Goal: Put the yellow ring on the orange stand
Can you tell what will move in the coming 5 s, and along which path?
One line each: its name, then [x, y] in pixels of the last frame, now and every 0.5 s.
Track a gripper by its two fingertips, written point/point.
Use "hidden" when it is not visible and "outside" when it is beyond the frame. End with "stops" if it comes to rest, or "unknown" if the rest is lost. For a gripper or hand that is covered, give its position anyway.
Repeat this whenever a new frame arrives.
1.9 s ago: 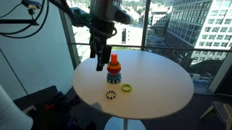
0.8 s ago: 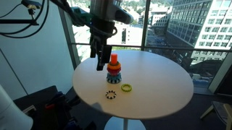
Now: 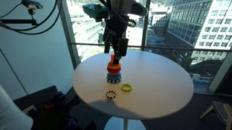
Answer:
gripper: [114, 64]/[106, 54] [131, 68]/[121, 59] [133, 72]/[122, 64] [132, 73]/[122, 65] [133, 77]/[123, 69] [133, 82]/[124, 73] [133, 88]/[124, 79] [132, 91]/[124, 82] [132, 91]/[124, 83] stops

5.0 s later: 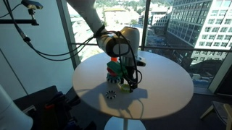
yellow ring: [127, 88] [126, 88] [127, 88] [131, 81] [129, 68] [124, 54] [117, 48] [114, 49] [115, 52] stops
gripper: [131, 92]/[122, 84] [130, 92]/[122, 85] [129, 92]/[123, 86] [134, 86]/[128, 80] [133, 72]/[126, 67] [127, 58]/[119, 53] [119, 52]/[112, 47] [116, 53]/[109, 49] [117, 56]/[110, 51] [117, 57]/[109, 53] [117, 58]/[110, 53]

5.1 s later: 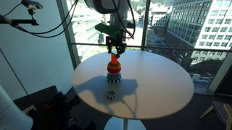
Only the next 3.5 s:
yellow ring: [115, 54] [113, 58] [112, 62] stops
gripper: [117, 58]/[110, 54] [116, 63]/[109, 58] [114, 68]/[107, 63] [113, 69]/[106, 64] [113, 66]/[103, 60] [117, 58]/[107, 53] [113, 48]/[102, 44] [108, 35]/[97, 33]

